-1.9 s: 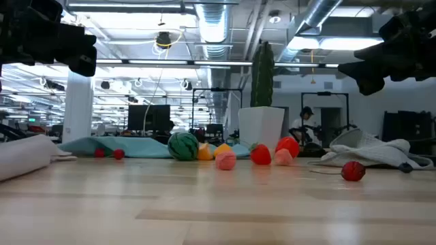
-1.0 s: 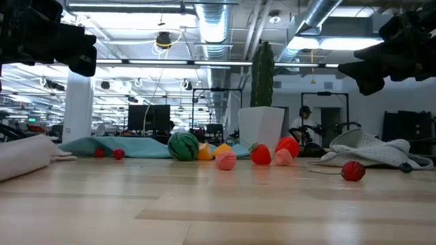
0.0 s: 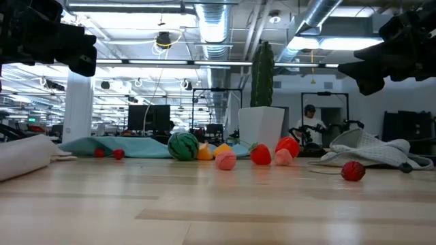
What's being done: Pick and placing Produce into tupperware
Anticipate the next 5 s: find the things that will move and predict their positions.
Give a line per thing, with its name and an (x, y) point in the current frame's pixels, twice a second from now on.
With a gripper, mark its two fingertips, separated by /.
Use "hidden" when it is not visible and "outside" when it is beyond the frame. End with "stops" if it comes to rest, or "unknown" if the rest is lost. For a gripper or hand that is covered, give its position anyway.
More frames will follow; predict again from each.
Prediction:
robot's left gripper: (95, 40)/(86, 35) (95, 40)/(86, 35) (95, 40)/(86, 35) (95, 40)/(86, 35) (95, 40)/(86, 35) (95, 40)/(86, 35) (95, 40)/(86, 35) (95, 40)/(86, 35) (101, 36)/(93, 30) (103, 14)/(96, 7) (110, 31)/(105, 25)
robot's right gripper: (355, 55)/(339, 69) (355, 55)/(339, 69) (355, 55)/(339, 69) (355, 55)/(339, 69) (355, 55)/(339, 69) (354, 41)/(338, 60) (354, 9)/(339, 35) (358, 29)/(342, 52) (353, 59)/(349, 77) (382, 108)/(391, 120) (399, 138)/(415, 144)

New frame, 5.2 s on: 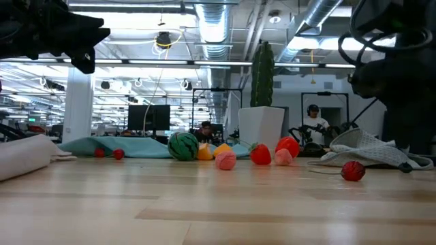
dark blueberry: (405, 167) (405, 167) (405, 167) (405, 167) (404, 167) (404, 167) (403, 167) (380, 156) (379, 122) (422, 82) hidden
robot's right gripper: (400, 149)/(416, 153) (402, 169)/(418, 168) (399, 168)/(415, 167) (399, 167)/(410, 167) (404, 168)/(410, 168) (403, 167)/(407, 167) (402, 167)/(405, 167) (379, 153)/(382, 153) (376, 118)/(378, 120) (435, 78)/(435, 83) outside

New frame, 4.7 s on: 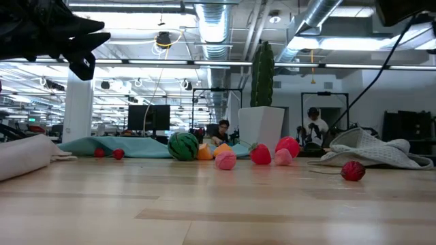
robot's left gripper: (111, 37)/(106, 29) (111, 37)/(106, 30) (112, 39)/(108, 31) (112, 39)/(108, 32) (112, 39)/(108, 32) (113, 40)/(109, 33) (114, 46)/(111, 39) (114, 48)/(111, 41) stops
robot's right gripper: outside outside outside outside outside (418, 44)/(407, 68) (330, 110)/(325, 117) (331, 153)/(325, 155) (329, 163)/(324, 164) (324, 162)/(320, 163) (321, 166)/(318, 167)

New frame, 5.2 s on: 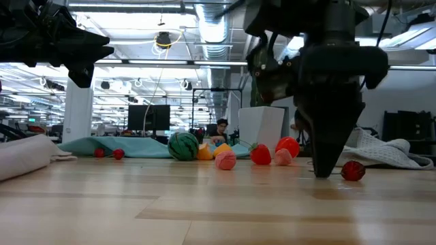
red cherry with stem: (353, 171) (352, 171) (350, 168) (363, 128) (382, 97) hidden hidden hidden hidden hidden hidden
robot's right gripper: (326, 177)/(323, 177) (327, 180)/(326, 180) (324, 173)/(324, 173) (331, 137)/(331, 137) (382, 87)/(381, 88) outside outside outside (315, 55)/(314, 61) (247, 65)/(248, 72) (220, 32)/(220, 41)

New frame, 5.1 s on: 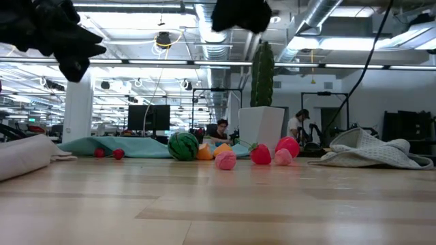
pink toy peach: hidden hidden hidden hidden hidden hidden hidden hidden hidden (30, 80) (143, 31)
robot's left gripper: (107, 51)/(103, 44) (112, 44)/(107, 37) (75, 72)/(68, 64) outside outside outside outside outside outside (54, 89)/(35, 75) (159, 36)/(151, 20)
robot's right gripper: (220, 18)/(220, 28) outside outside outside outside outside outside outside outside outside outside

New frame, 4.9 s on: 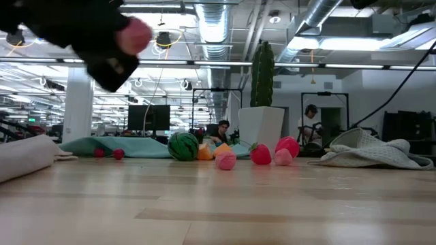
pink toy peach: (133, 36) (210, 0) (320, 1) hidden hidden hidden hidden hidden hidden hidden hidden
robot's left gripper: (148, 42)/(139, 27) (224, 3)/outside (331, 5)/outside outside outside outside outside outside outside outside outside

